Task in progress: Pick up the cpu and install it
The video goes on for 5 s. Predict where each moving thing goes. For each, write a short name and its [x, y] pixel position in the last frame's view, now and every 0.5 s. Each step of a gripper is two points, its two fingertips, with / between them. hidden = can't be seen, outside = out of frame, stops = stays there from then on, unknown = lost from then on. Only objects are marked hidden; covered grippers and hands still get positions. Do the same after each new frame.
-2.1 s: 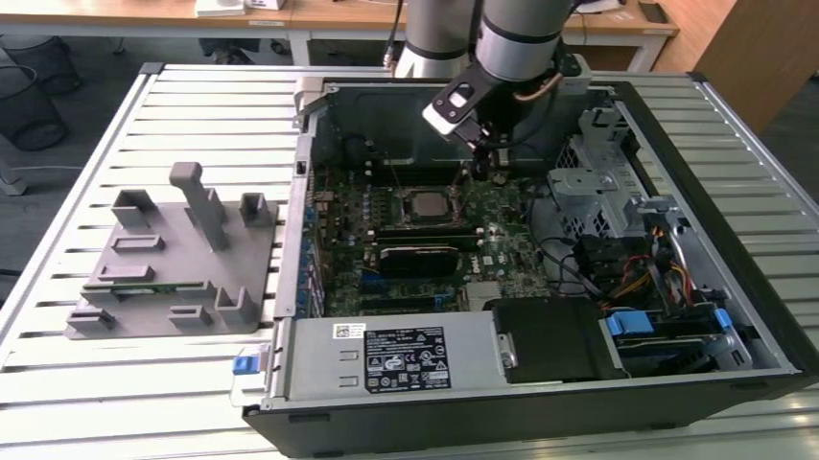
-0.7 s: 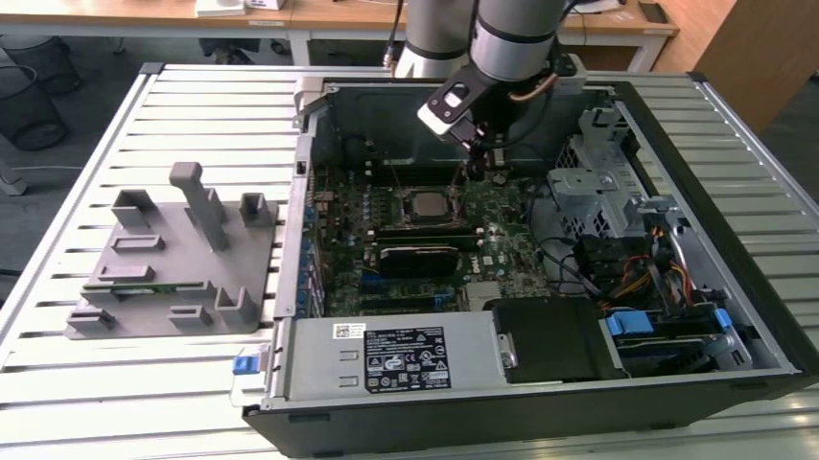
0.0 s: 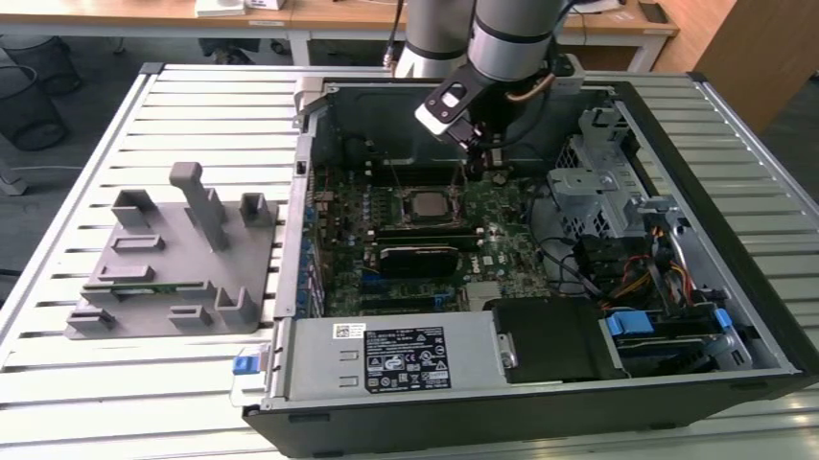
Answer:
metal CPU socket cover plate: [457, 188] [455, 188] [449, 191] [437, 199] [430, 204] stops
gripper: [471, 183]/[471, 182] [470, 183]/[470, 182] [469, 183]/[469, 183] [464, 184]/[464, 183] [452, 186]/[452, 186] [437, 189]/[437, 189] [428, 191]/[428, 191] [421, 194]/[421, 193] [417, 197]/[417, 196] [414, 200]/[414, 200] [413, 203]/[413, 203]

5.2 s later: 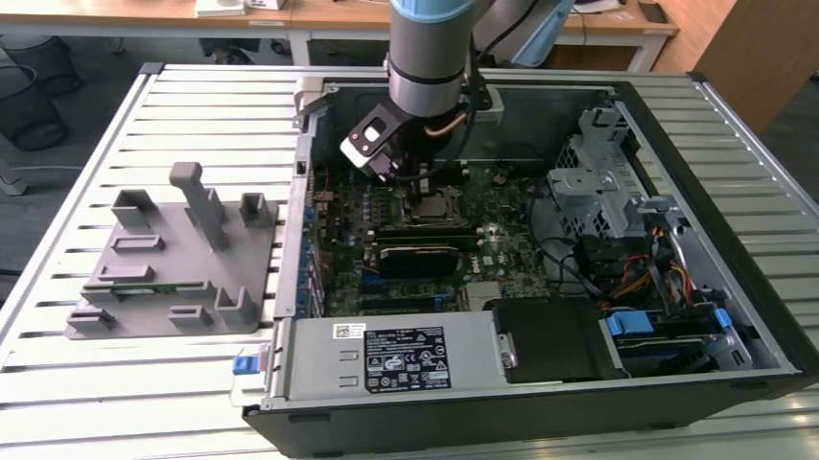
gripper: [413, 204]/[413, 204] [413, 207]/[413, 206] [414, 207]/[414, 207] [418, 207]/[418, 207] [419, 203]/[419, 202] [420, 202]/[420, 202] [425, 202]/[425, 202] stops

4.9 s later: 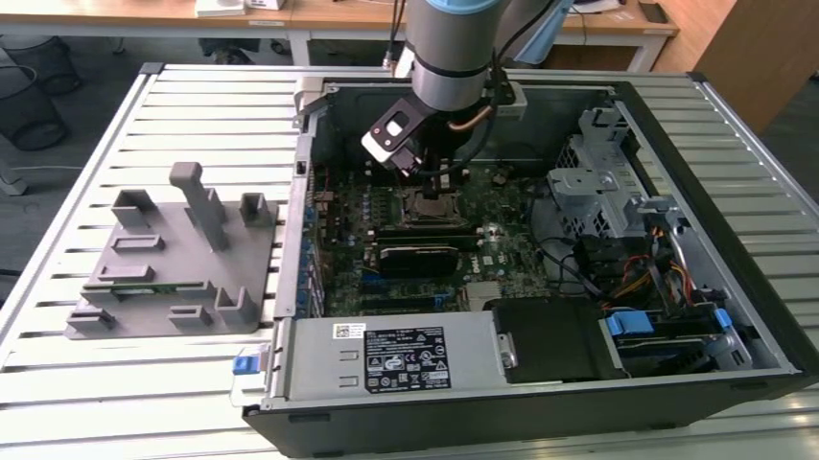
gripper: [429, 201]/[429, 201] [429, 200]/[429, 200] [429, 200]/[429, 200] [430, 197]/[430, 197] [430, 197]/[430, 196] [430, 196]/[430, 196] [430, 195]/[430, 194] [431, 189]/[431, 188] [432, 181]/[432, 180] stops

